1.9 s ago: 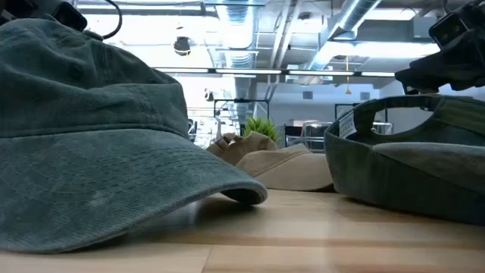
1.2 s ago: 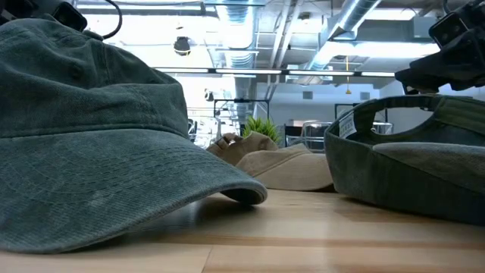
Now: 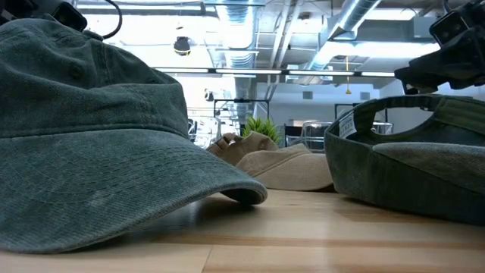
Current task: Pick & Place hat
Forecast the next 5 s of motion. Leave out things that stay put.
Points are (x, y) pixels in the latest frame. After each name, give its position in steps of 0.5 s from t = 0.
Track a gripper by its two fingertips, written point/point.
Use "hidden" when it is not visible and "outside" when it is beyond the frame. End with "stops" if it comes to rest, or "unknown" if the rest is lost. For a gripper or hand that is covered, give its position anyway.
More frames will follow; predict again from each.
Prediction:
robot's left gripper: (121, 64)/(107, 53) (122, 60)/(107, 49) (125, 49)/(111, 38) (135, 44)/(122, 31) (184, 48)/(175, 35) (200, 27)/(188, 11) (188, 8)/outside (193, 14)/outside (194, 13)/outside (195, 17)/outside (195, 19)/(182, 2)
robot's right gripper: (407, 67)/(395, 75) (407, 10)/(393, 23) (402, 7)/(390, 19) outside/(390, 10) (364, 15)/(353, 28) (333, 17)/(324, 29) (348, 22)/(339, 34) (350, 19)/(341, 31) (317, 12)/(312, 21) (283, 29)/(283, 35) (265, 64)/(266, 67)

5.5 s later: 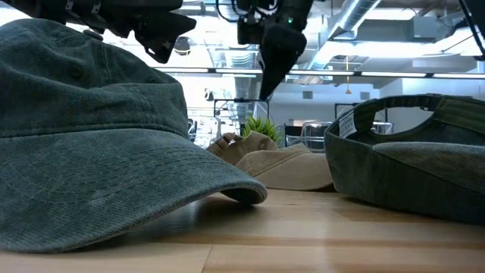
robot's left gripper: (193, 25)/(180, 8) (183, 69)/(177, 61) (163, 80)/(162, 73) stops
robot's right gripper: (263, 100)/(262, 101) (264, 104)/(263, 104) (265, 104)/(261, 104) (258, 102)/(254, 102) (257, 109)/(253, 108) (254, 112)/(251, 112) (255, 119)/(252, 119) (255, 141)/(251, 138) (254, 141)/(251, 139) (260, 143)/(259, 142) (260, 142)/(260, 142)

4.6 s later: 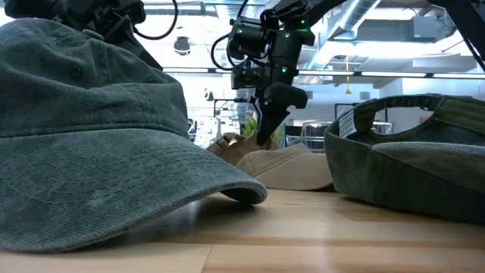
tan baseball cap: (271, 164) (271, 162) (270, 152) (271, 139) (270, 124) (266, 107) (261, 93) (254, 81) (262, 46) (272, 9) (276, 9)
robot's left gripper: (163, 81)/(161, 73) (163, 81)/(161, 73) (163, 81)/(161, 73) (163, 81)/(161, 73) (163, 81)/(161, 73) (164, 80)/(162, 72) (164, 80)/(162, 72) (166, 77)/(164, 69) (171, 68)/(169, 61) (185, 36)/(182, 28) (203, 29)/(200, 22)
robot's right gripper: (260, 143)/(259, 142) (261, 141)/(261, 141) (261, 122)/(261, 122) (268, 103)/(268, 103) (269, 76)/(269, 76) (266, 43)/(266, 43) (262, 24)/(262, 24) (262, 22)/(262, 22) outside outside outside

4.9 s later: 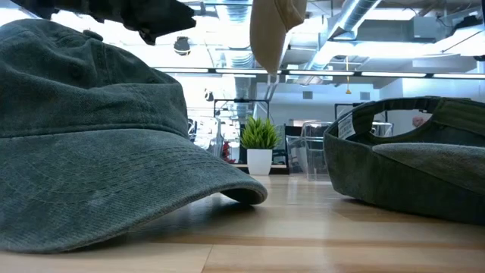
tan baseball cap: (276, 9) (275, 10) (275, 11) (274, 13) (274, 13) (275, 13) (274, 12) (264, 16) (248, 11) (240, 5) (236, 1)
robot's left gripper: (195, 23)/(193, 16) (230, 31)/(229, 27) (254, 38)/(257, 34) (256, 36)/(259, 32) (258, 33)/(258, 33) (257, 34)/(258, 33) (254, 25)/(255, 25) (234, 26)/(234, 26) (201, 8)/(200, 6) outside outside
robot's right gripper: outside outside outside outside outside outside outside outside outside outside (261, 4)/(261, 4)

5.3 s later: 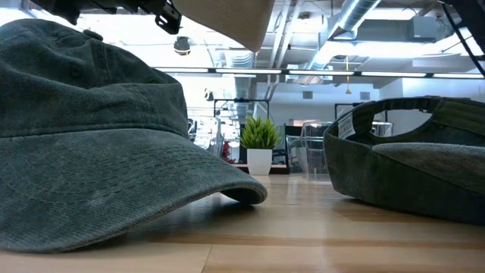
robot's right gripper: (242, 18)/(242, 18) (226, 11)/(226, 11) outside outside outside outside outside (228, 7)/(228, 7) (229, 17)/(229, 17) (248, 9)/(248, 9) outside

